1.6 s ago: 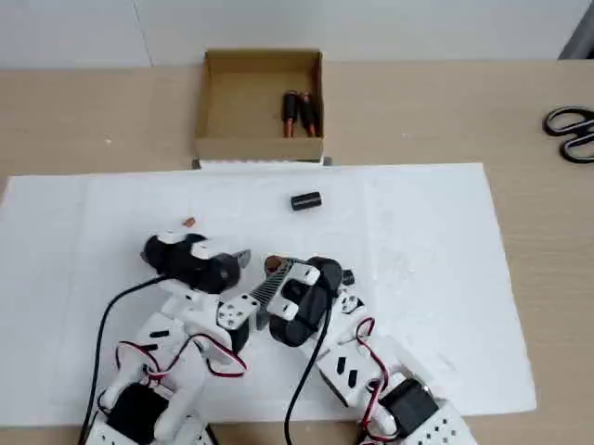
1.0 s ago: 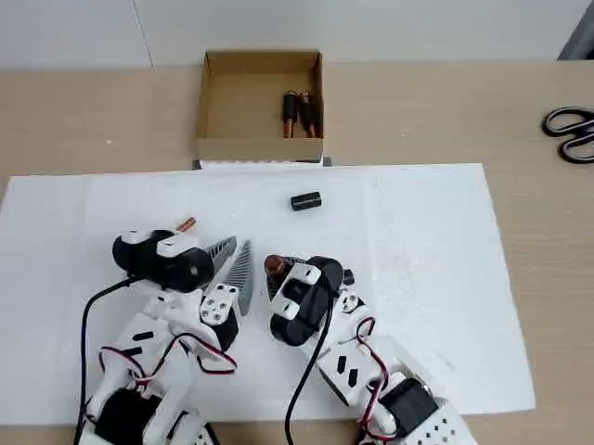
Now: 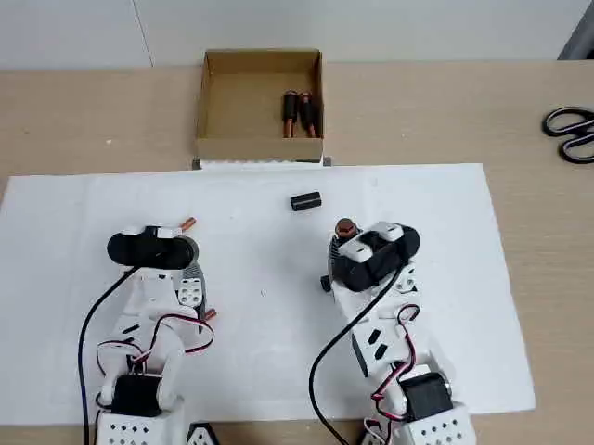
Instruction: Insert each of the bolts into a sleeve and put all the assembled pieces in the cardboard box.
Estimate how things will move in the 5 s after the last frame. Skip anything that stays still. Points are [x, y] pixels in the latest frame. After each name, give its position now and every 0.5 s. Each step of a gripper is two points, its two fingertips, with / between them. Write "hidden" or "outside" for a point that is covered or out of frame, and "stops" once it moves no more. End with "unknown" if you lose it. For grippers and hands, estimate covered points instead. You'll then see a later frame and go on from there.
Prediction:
copper bolt: [346, 238] [351, 237] [355, 234] [359, 221] [355, 186] [339, 146] [325, 122] [311, 113] [296, 103] [287, 94] [271, 102]
black sleeve: [346, 237] [351, 237] [355, 235] [359, 222] [355, 186] [339, 143] [325, 117] [311, 109] [295, 99] [287, 90] [271, 97]
left gripper: [182, 237]/[190, 239] [177, 244]/[185, 247] [175, 248]/[182, 251] stops
right gripper: [334, 238]/[355, 232] [339, 236]/[361, 232] [343, 233]/[366, 230] [346, 220]/[370, 218] [341, 185]/[365, 185] [326, 147]/[350, 144] [314, 124]/[336, 120] [302, 116]/[322, 111] [286, 104]/[306, 99] [281, 96]/[304, 90] [285, 101]/[313, 93]

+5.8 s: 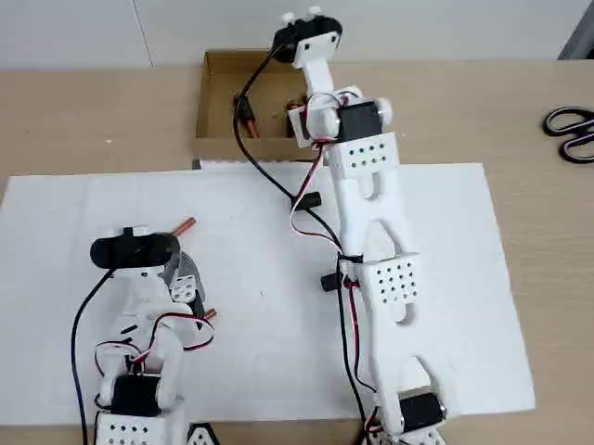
copper bolt: [246, 115] [240, 117] [229, 120] [220, 122] stops
black sleeve: [244, 109] [238, 112] [226, 117] [218, 121] stops
left gripper: [175, 248]/[182, 251] [175, 248]/[182, 251] [175, 248]/[182, 251] [175, 248]/[183, 251] [166, 240]/[174, 242] [150, 233]/[158, 234] [138, 224]/[146, 225] [127, 214]/[135, 215] [129, 209]/[136, 211] [143, 209]/[151, 210] [154, 210]/[161, 212]
right gripper: [291, 110]/[329, 99] [316, 106]/[354, 96] [328, 99]/[367, 91] [340, 93]/[380, 86] [372, 138]/[416, 132] [380, 215]/[423, 207] [375, 253]/[413, 237] [368, 280]/[400, 254] [359, 302]/[377, 266] [346, 305]/[355, 264] [334, 295]/[340, 258]

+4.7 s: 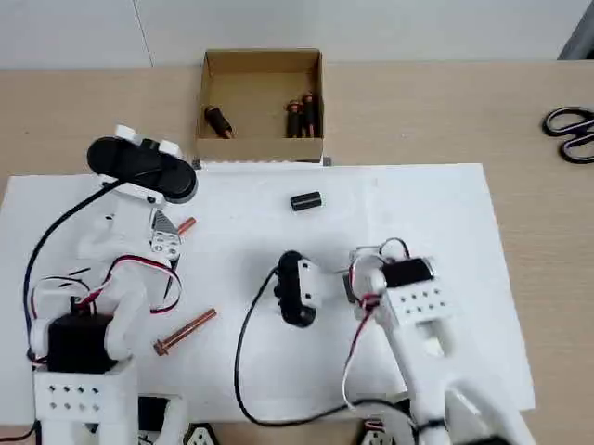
left gripper: [152, 209]/[160, 210] [155, 211]/[161, 213] [155, 211]/[162, 213] [154, 212]/[161, 214] [156, 215]/[162, 217] [155, 220]/[164, 221] [144, 220]/[161, 221] [133, 220]/[159, 221] [131, 227]/[156, 217] [135, 237]/[152, 210] [140, 246]/[149, 203]
right gripper: [339, 299]/[349, 259] [330, 292]/[334, 258] [332, 293]/[332, 261] [340, 292]/[336, 271] [340, 293]/[336, 274] [346, 288]/[344, 272] [392, 267]/[399, 262] [438, 247]/[454, 252] [464, 251]/[484, 259] [477, 273]/[498, 278] [489, 294]/[511, 297]

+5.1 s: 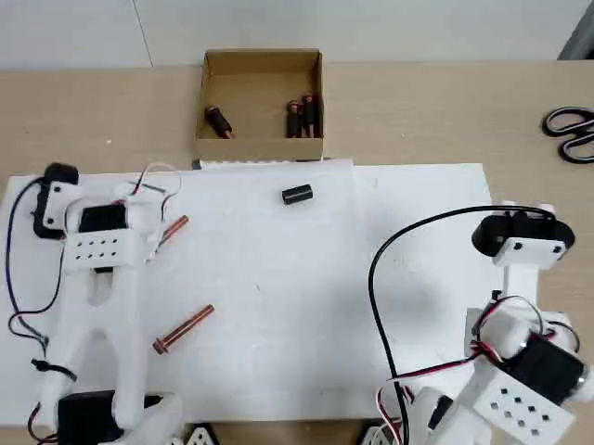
copper bolt: [162, 238] [162, 238] [162, 238] [162, 238] [162, 238] [162, 237] [163, 241] [161, 244] [159, 255] [159, 269] [155, 265]
left gripper: [141, 248]/[148, 202] [152, 258]/[165, 212] [152, 261]/[165, 217] [150, 260]/[163, 216] [153, 264]/[166, 220] [151, 261]/[162, 224] [151, 254]/[158, 230] [145, 249]/[153, 233] [143, 251]/[157, 243] [150, 261]/[167, 262] [148, 262]/[164, 265]

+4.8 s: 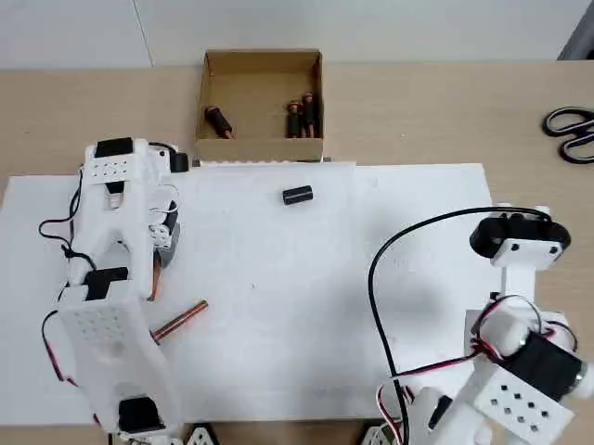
copper bolt: [156, 266] [154, 263] [155, 260] [138, 217] [120, 175] [137, 170] [178, 192] [212, 212] [222, 226] [240, 242] [247, 248]
black sleeve: hidden hidden hidden hidden hidden hidden hidden [339, 256] [296, 275] [288, 278] [285, 279]
left gripper: [148, 262]/[164, 266] [148, 261]/[163, 263] [148, 255]/[164, 258] [131, 211]/[147, 213] [113, 166]/[129, 168] [128, 160]/[146, 161] [164, 180]/[184, 178] [194, 200]/[217, 195] [200, 218]/[224, 209] [219, 230]/[243, 223] [226, 235]/[251, 229]
right gripper: [490, 299]/[512, 300] [490, 299]/[512, 300] [490, 299]/[512, 300] [468, 288]/[490, 286] [445, 277]/[468, 271] [411, 271]/[434, 263] [370, 269]/[393, 258] [329, 271]/[351, 259] [287, 291]/[308, 277] [280, 292]/[300, 277] [278, 293]/[297, 277]

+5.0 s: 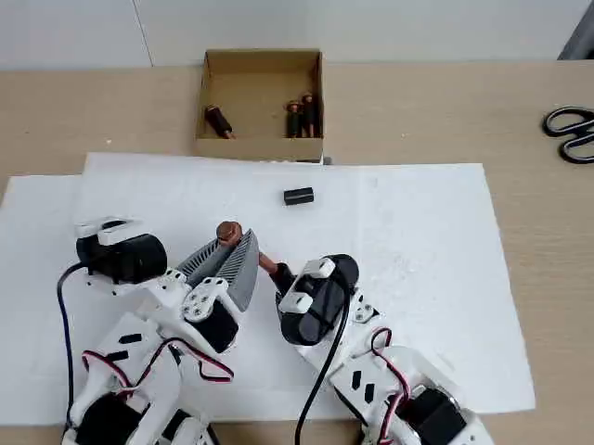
copper bolt: [247, 248] [252, 260] [254, 268] [253, 271] [250, 266] [242, 262] [237, 256] [232, 251] [229, 250] [235, 231] [271, 251]
black sleeve: [285, 279] [284, 281] [283, 284] [282, 284] [279, 278] [274, 279] [271, 279] [270, 273] [270, 269] [274, 259] [281, 261]
left gripper: [226, 235]/[251, 229] [232, 251]/[257, 244] [235, 260]/[259, 254] [235, 262]/[259, 257] [232, 259]/[256, 254] [227, 258]/[250, 251] [223, 253]/[244, 246] [218, 250]/[238, 242] [215, 250]/[234, 242] [231, 256]/[241, 255] [236, 257]/[244, 258]
right gripper: [278, 293]/[297, 277] [278, 294]/[296, 277] [278, 295]/[294, 278] [276, 295]/[292, 276] [273, 289]/[289, 268] [271, 291]/[286, 270] [267, 291]/[281, 270] [266, 286]/[280, 263] [266, 282]/[281, 259] [271, 274]/[287, 253] [273, 273]/[290, 252]

